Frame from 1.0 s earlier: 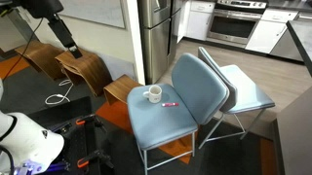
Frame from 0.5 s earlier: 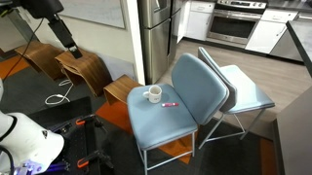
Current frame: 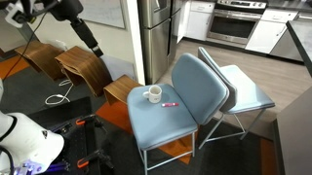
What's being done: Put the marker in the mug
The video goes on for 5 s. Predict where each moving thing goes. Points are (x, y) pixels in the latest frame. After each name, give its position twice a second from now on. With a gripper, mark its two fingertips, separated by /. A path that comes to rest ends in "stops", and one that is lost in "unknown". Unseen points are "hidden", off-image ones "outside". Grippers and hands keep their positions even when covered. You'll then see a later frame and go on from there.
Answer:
gripper: (101, 54)/(94, 45) (125, 70)/(115, 57) (159, 84)/(149, 72) (167, 89)/(160, 78) (164, 94)/(159, 83) (167, 99)/(163, 88) (172, 105)/(169, 94) (172, 108)/(169, 98) (171, 108)/(167, 99) (171, 106)/(169, 102) (175, 105)/(175, 103)

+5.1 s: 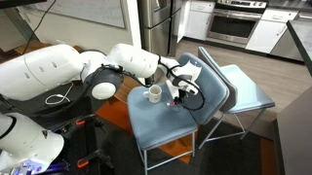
pink marker: (175, 103) (168, 93) (166, 86) (164, 80) (157, 80) (153, 82) hidden hidden hidden hidden hidden
gripper: (176, 104)/(175, 102) (170, 95)/(168, 93) (164, 89)/(163, 87) (166, 80)/(164, 79) (161, 78)/(159, 77) (151, 83)/(149, 83) (150, 82)/(148, 82) (152, 83)/(150, 82) (158, 82)/(155, 82) (160, 81)/(158, 80) (160, 82)/(155, 80)

